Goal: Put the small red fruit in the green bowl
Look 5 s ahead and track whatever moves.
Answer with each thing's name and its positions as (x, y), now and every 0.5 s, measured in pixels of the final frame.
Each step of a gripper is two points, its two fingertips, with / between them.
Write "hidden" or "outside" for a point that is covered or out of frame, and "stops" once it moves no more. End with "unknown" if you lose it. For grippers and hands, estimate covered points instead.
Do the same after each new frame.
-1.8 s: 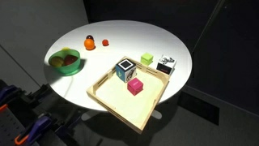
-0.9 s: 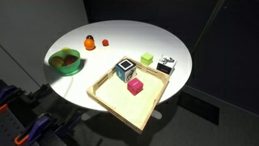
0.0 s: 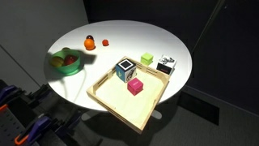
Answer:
gripper: outside outside outside outside outside outside outside (104, 0)/outside (104, 6)/(91, 3) (99, 9)/(86, 6) (98, 11)/(85, 8)

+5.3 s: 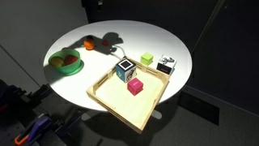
gripper: (98, 11)/(85, 8) (103, 14)/(90, 11) (109, 21)/(97, 18) (111, 26)/(100, 23) (110, 31)/(99, 29) (110, 37)/(100, 34) (111, 39)/(101, 37) (112, 38)/(102, 35) (112, 39)/(102, 37) (112, 41)/(102, 39) (111, 43)/(104, 41)

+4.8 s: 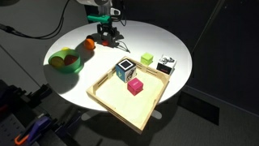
small red fruit: (105, 43) (108, 43) (107, 41) (107, 37) (107, 33) (105, 27) (101, 23) (93, 22) (86, 22) (83, 27) (79, 31)
gripper: (112, 42)/(103, 40) (111, 43)/(106, 42) (110, 40)/(105, 39) (109, 36)/(105, 35) (109, 32)/(105, 31) (108, 26)/(103, 25) (105, 19)/(99, 18) (96, 16)/(91, 16) (89, 19)/(83, 19) (86, 26)/(80, 26) (81, 31)/(75, 30)

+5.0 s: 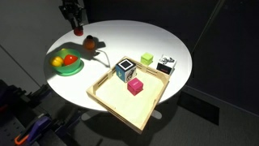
small red fruit: (79, 31) (77, 33) (77, 33) (75, 35) (72, 41) (69, 48) (68, 55) (65, 65) stops
gripper: (81, 31)/(75, 30) (80, 32)/(74, 31) (80, 33)/(74, 31) (77, 34)/(72, 33) (74, 40)/(68, 39) (72, 48)/(66, 47) (70, 53)/(64, 52) (71, 52)/(58, 50) (62, 48)/(49, 46) (54, 41)/(42, 37) (48, 31)/(38, 27)

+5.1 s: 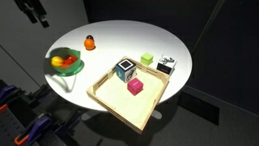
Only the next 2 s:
gripper: (46, 28)/(36, 24) (36, 20)/(26, 16) (30, 17)/(19, 13) stops

